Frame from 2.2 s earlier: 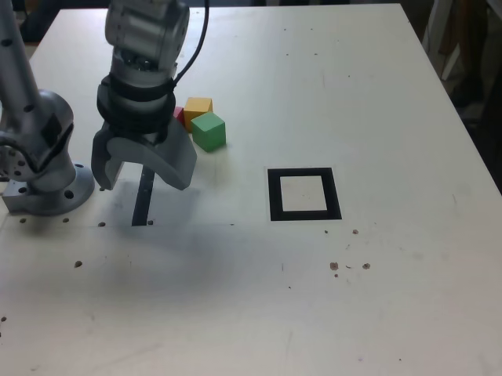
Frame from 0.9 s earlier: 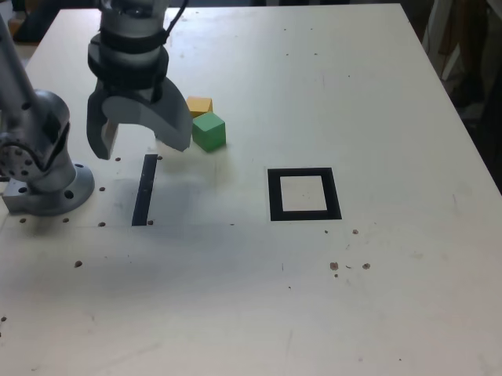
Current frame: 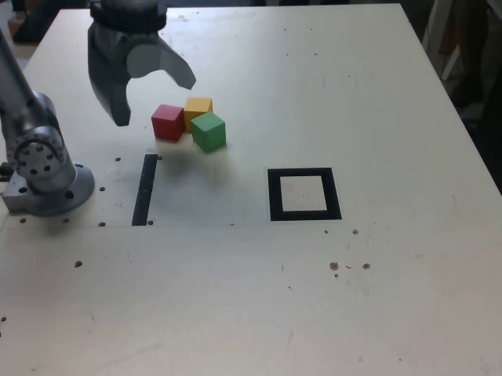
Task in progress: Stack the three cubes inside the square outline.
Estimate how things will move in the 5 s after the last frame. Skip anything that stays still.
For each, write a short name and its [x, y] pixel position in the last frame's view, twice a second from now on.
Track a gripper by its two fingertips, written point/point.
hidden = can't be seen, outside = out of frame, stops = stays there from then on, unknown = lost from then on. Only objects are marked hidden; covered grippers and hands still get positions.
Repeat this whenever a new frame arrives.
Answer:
red cube: [168, 123] [168, 123] [168, 123] [168, 123] [168, 124] [168, 122] [173, 109] [178, 97] [199, 88] [242, 99] [276, 134]
gripper: [182, 107]/[119, 116] [171, 92]/[123, 108] [164, 105]/[124, 120] [161, 117]/[125, 128] [165, 128]/[132, 135] [160, 134]/[146, 137] [164, 134]/[151, 138] [161, 124]/[147, 128] [203, 84]/[183, 86] [247, 104]/[224, 102] [288, 147]/[264, 142]

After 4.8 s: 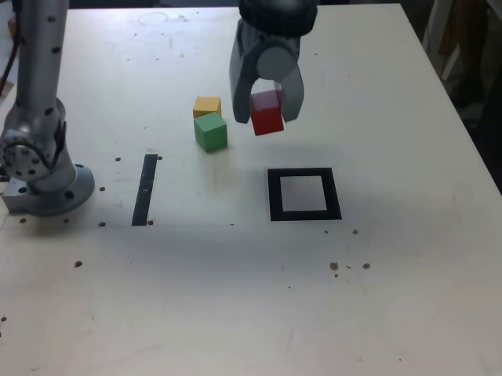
red cube: [267, 113] [286, 159] [295, 173] [299, 176] [301, 183] stops
gripper: [275, 120]/[251, 117] [295, 166]/[271, 160] [303, 181]/[280, 174] [310, 186]/[285, 178] [345, 193]/[283, 173] [333, 147]/[269, 131] [261, 104]/[197, 88] [236, 106]/[179, 94] [218, 118]/[189, 112] [209, 111]/[190, 108] [209, 113]/[191, 109]

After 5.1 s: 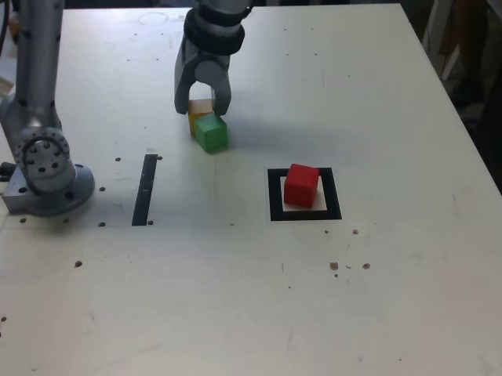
yellow cube: [202, 117] [234, 124] [266, 131] [293, 139] [299, 150] [302, 156] [305, 162] [307, 166] stops
gripper: [209, 113]/[191, 109] [249, 84]/[229, 79] [288, 103]/[266, 95] [310, 136]/[287, 127] [317, 149]/[295, 140] [317, 153]/[295, 143] [358, 167]/[293, 138] [356, 167]/[291, 138] [318, 129]/[252, 104] [252, 134]/[193, 119] [228, 150]/[187, 140]

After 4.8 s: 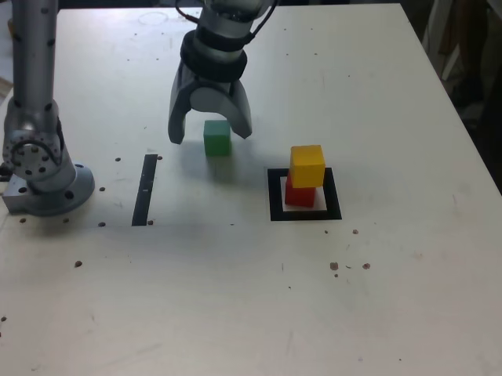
green cube: [217, 138] [217, 138] [219, 134] [232, 119] [269, 95] [290, 113] [302, 127] [305, 135] [306, 136] [312, 143] [312, 143]
gripper: [237, 149]/[182, 135] [220, 143]/[201, 139] [221, 145]/[202, 140] [240, 123]/[220, 118] [285, 99]/[263, 92] [311, 116]/[288, 109] [317, 140]/[293, 132] [318, 142]/[295, 134] [352, 153]/[294, 132] [361, 158]/[290, 131] [318, 117]/[244, 96]

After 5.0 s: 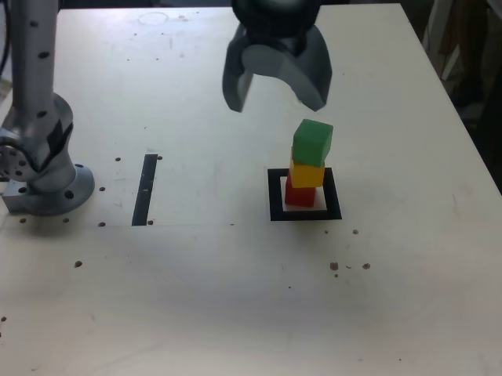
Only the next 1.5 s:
gripper: [318, 117]/[244, 96] [246, 129]/[173, 117] [187, 178]/[118, 162] [186, 185]/[117, 169]

